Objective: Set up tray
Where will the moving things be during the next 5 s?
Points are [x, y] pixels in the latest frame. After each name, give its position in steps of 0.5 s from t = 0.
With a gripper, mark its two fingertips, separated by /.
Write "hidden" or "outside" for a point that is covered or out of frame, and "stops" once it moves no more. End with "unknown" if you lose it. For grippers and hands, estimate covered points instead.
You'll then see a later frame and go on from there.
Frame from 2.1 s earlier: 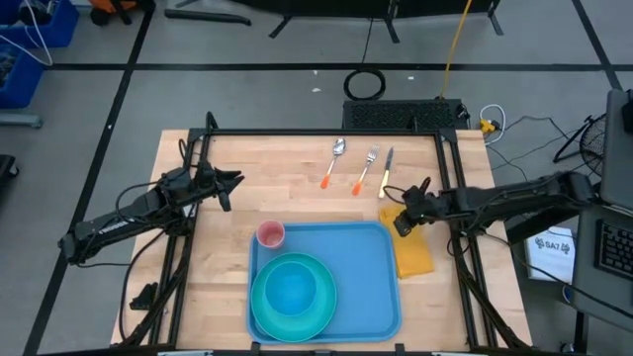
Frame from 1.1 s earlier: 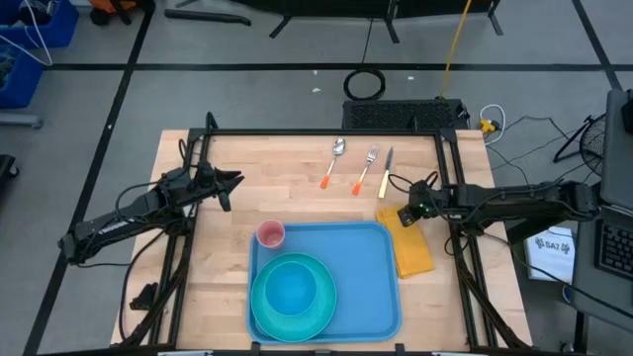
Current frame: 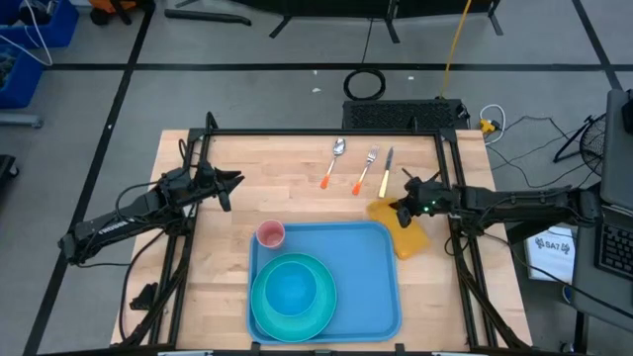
yellow napkin: [398, 227] [392, 253] [387, 279] [378, 309] [359, 304] [360, 299] [361, 291] stops
robot's right gripper: [389, 202]/[389, 202] [388, 229]/[388, 228] [393, 269]/[393, 269] [385, 306]/[385, 306] [362, 295]/[362, 295] [363, 278]/[363, 278] [365, 264]/[366, 262] [366, 257]/[368, 252] [363, 262]/[366, 254] [360, 268]/[362, 259] [361, 273]/[363, 265]

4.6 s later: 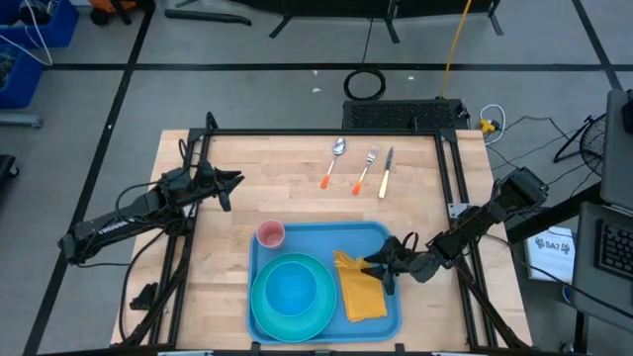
robot's right gripper: [361, 269]/[362, 260] [361, 272]/[363, 264] [365, 238]/[370, 231] [355, 252]/[355, 246] [353, 262]/[353, 262] [362, 255]/[362, 255] [367, 262]/[367, 262] [378, 267]/[378, 267] [378, 263]/[378, 263] [374, 263]/[374, 263] [376, 269]/[376, 269]

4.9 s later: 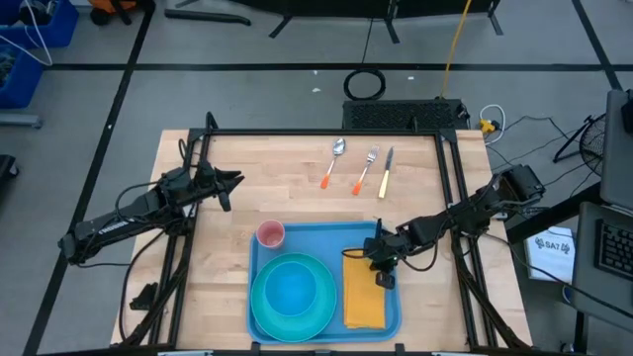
yellow napkin: [364, 288] [367, 293] [365, 288] [364, 286] [362, 282] [361, 281] [363, 275] stops
robot's right gripper: [376, 268]/[376, 268] [375, 272]/[375, 272] [369, 259]/[369, 259] [369, 258]/[369, 258] [364, 255]/[364, 255] [362, 257]/[363, 254] [358, 250]/[359, 243] [356, 196]/[359, 188] [398, 132]/[406, 128] [394, 168]/[402, 163] [383, 169]/[394, 165]

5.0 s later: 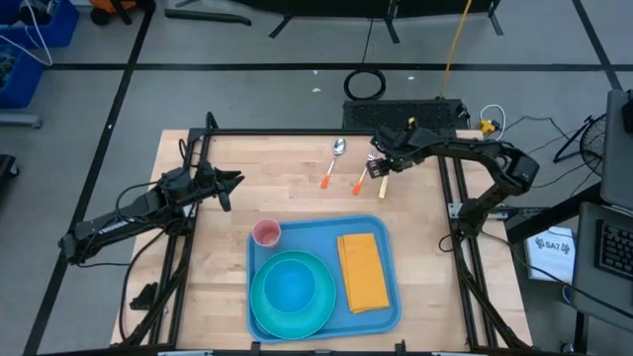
knife with cream handle: [386, 173] [386, 173] [387, 174] [385, 177] [389, 178] [372, 179] [379, 245] [382, 263] [374, 264] [373, 262] [394, 199]
robot's right gripper: [383, 169]/[394, 165] [382, 179]/[393, 177] [379, 182]/[389, 181] [383, 183]/[385, 183] [390, 180]/[392, 180] [377, 188]/[378, 187] [384, 252]/[385, 251] [381, 273]/[382, 272] [374, 271]/[376, 271] [373, 268]/[374, 268] [394, 210]/[396, 210]

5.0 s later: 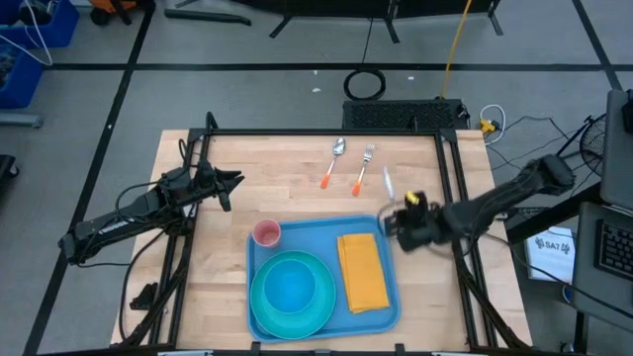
knife with cream handle: [394, 199] [394, 186] [400, 180] stops
fork with orange handle: [363, 171] [363, 171] [363, 171] [363, 171] [363, 171] [363, 171] [363, 171] [363, 171] [362, 170] [360, 168] [359, 197]
robot's right gripper: [394, 210]/[396, 210] [391, 189]/[393, 188] [400, 182]/[403, 182] [386, 177]/[396, 176] [365, 158]/[372, 155] [371, 171]/[379, 168] [359, 170]/[367, 168] [357, 167]/[365, 165] [357, 169]/[362, 168] [357, 166]/[357, 166] [355, 190]/[355, 190]

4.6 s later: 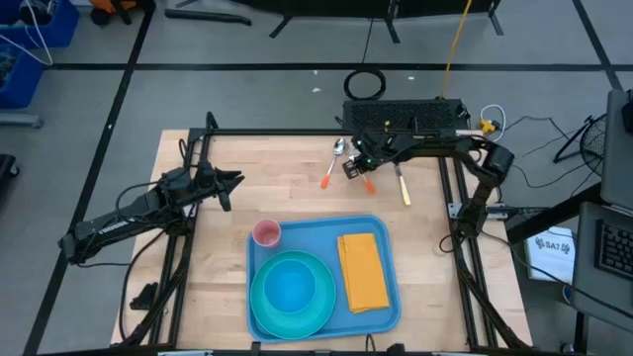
fork with orange handle: [360, 168] [358, 204] [357, 240] [356, 264] [355, 268] stops
robot's right gripper: [356, 164]/[356, 164] [361, 208]/[361, 208] [364, 256]/[364, 256] [349, 259]/[349, 259] [349, 267]/[349, 267] [352, 266]/[352, 266] [350, 265]/[350, 265] [349, 263]/[351, 263] [346, 234]/[347, 234] [353, 152]/[353, 152] [331, 154]/[331, 154]

